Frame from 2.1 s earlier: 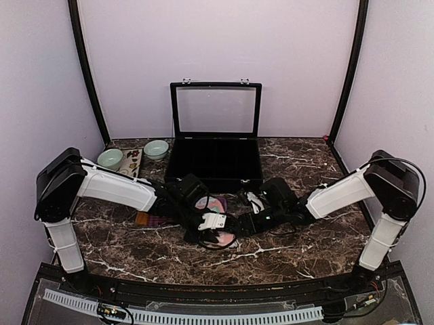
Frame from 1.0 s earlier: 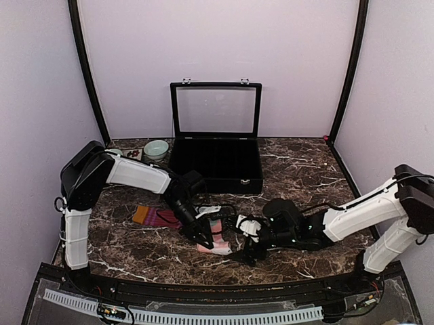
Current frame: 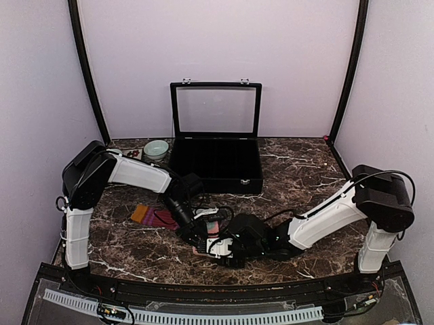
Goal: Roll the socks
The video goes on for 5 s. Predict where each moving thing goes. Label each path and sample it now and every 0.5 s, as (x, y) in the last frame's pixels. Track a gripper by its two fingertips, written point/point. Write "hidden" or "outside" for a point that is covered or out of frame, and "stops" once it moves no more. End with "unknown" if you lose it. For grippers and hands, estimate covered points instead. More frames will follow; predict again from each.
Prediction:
pink and teal sock: (207, 238) (207, 238) (206, 237) (205, 236) (204, 234) (200, 236) (197, 238) (195, 239) (197, 237) (199, 235) (199, 231)
robot's left gripper: (207, 249)/(206, 251) (207, 247)/(204, 253) (192, 231)/(190, 240) (198, 225)/(198, 233) (200, 224)/(200, 232) (190, 212)/(191, 221) (169, 205)/(169, 216) (177, 237)/(173, 250) (190, 244)/(184, 258) (194, 245)/(191, 252) (198, 247)/(196, 253)
robot's right gripper: (211, 261)/(211, 247) (209, 257)/(210, 249) (209, 258)/(210, 251) (207, 259)/(207, 253) (203, 258)/(204, 252) (200, 259)/(201, 255) (200, 258)/(201, 255) (201, 257)/(202, 255) (202, 257)/(204, 256) (203, 257)/(205, 255) (206, 254)/(214, 248)

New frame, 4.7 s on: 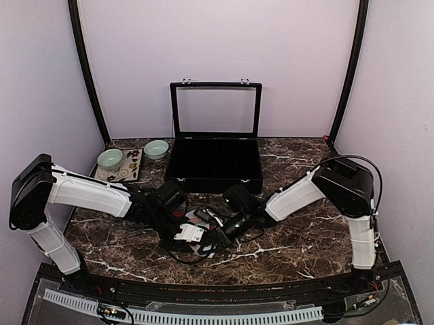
pink and teal sock: (200, 234) (199, 230) (200, 228) (201, 227) (199, 228) (198, 229) (198, 229) (197, 228) (195, 227) (192, 225) (192, 225)
robot's left gripper: (195, 245)/(192, 252) (199, 244)/(196, 250) (197, 239)/(195, 245) (195, 239)/(194, 245) (191, 240)/(189, 246) (194, 239)/(192, 244) (194, 239)/(192, 244) (194, 238)/(192, 244) (192, 238)/(191, 244) (183, 232)/(181, 242) (168, 223)/(168, 231)
robot's right gripper: (203, 257)/(206, 255) (208, 251)/(218, 243) (220, 237)/(237, 229) (246, 229)/(268, 221) (220, 252)/(226, 225) (215, 259)/(213, 233) (205, 251)/(203, 232) (205, 248)/(203, 231) (200, 243)/(199, 231) (195, 240)/(195, 234) (198, 242)/(198, 237)

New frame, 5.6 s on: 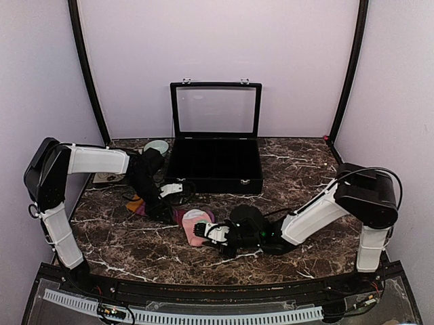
pink and teal sock: (197, 227) (205, 229) (197, 231) (194, 234) (190, 237) (187, 239) (186, 240) (186, 240) (184, 241) (180, 242) (174, 252)
magenta striped sock: (170, 213) (168, 211) (161, 204) (160, 204) stops
robot's left gripper: (172, 215)/(172, 222) (170, 213)/(171, 220) (160, 205)/(162, 213) (152, 204)/(155, 216) (177, 209)/(179, 215) (187, 220)/(187, 223) (188, 225)/(188, 226) (190, 225)/(190, 225) (193, 225)/(193, 225) (192, 220)/(193, 224) (177, 187)/(181, 195)
robot's right gripper: (206, 246)/(207, 241) (212, 247)/(213, 243) (204, 248)/(205, 244) (195, 253)/(196, 250) (195, 254)/(196, 251) (195, 256)/(197, 253) (194, 256)/(195, 253) (192, 256)/(193, 253) (189, 258)/(190, 254) (185, 259)/(186, 256) (184, 270)/(184, 267)

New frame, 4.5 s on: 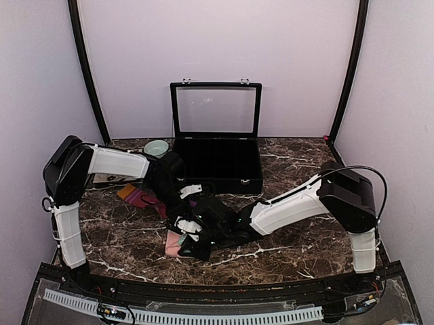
pink and teal sock: (180, 242) (174, 253) (174, 253) (176, 253) (181, 251) (184, 247) (180, 243) stops
robot's left gripper: (193, 218)/(193, 223) (175, 185)/(179, 193) (152, 211)/(152, 218) (164, 232)/(164, 238) (179, 232)/(179, 237) (202, 225)/(202, 229) (198, 212)/(198, 221) (179, 171)/(184, 184) (152, 199)/(155, 211) (171, 241)/(166, 253) (175, 247)/(172, 259)
robot's right gripper: (185, 260)/(186, 257) (184, 270)/(185, 267) (184, 268)/(185, 266) (187, 266)/(188, 264) (191, 265)/(192, 263) (193, 261)/(194, 260) (185, 256)/(187, 254) (183, 257)/(185, 255) stops

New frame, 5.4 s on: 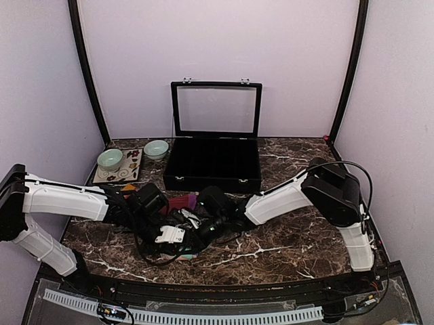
pink and teal sock: (179, 243) (188, 238) (196, 231) (197, 229) (195, 229) (193, 228) (192, 227) stops
robot's left gripper: (174, 251)/(173, 253) (182, 251)/(181, 253) (193, 242)/(193, 245) (199, 239)/(198, 242) (189, 237)/(188, 240) (189, 237)/(188, 239) stops
robot's right gripper: (181, 259)/(185, 256) (186, 252)/(201, 243) (205, 246)/(223, 238) (231, 250)/(252, 241) (245, 225)/(273, 209) (253, 207)/(281, 189) (233, 231)/(250, 203) (201, 250)/(202, 226) (196, 252)/(194, 233) (194, 243)/(193, 232) (192, 241)/(191, 229)

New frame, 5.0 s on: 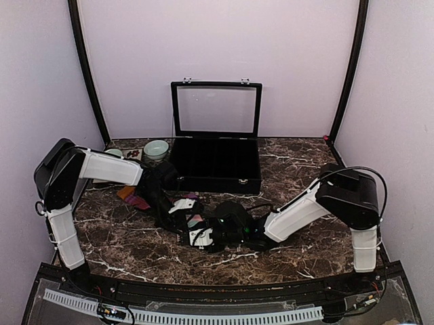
pink and teal sock: (190, 225) (188, 225) (184, 224) (181, 225) (182, 232) (179, 236) (181, 236) (183, 235) stops
robot's left gripper: (187, 235)/(186, 237) (184, 232)/(181, 238) (176, 229)/(174, 236) (162, 224)/(159, 232) (155, 216)/(153, 227) (152, 226)/(149, 235) (170, 242)/(166, 253) (177, 241)/(173, 251) (177, 242)/(173, 252) (170, 232)/(167, 244) (171, 240)/(168, 250)
robot's right gripper: (192, 241)/(191, 229) (190, 239)/(190, 234) (184, 239)/(184, 233) (185, 239)/(185, 235) (190, 246)/(190, 242) (182, 248)/(183, 245) (183, 246)/(185, 245) stops

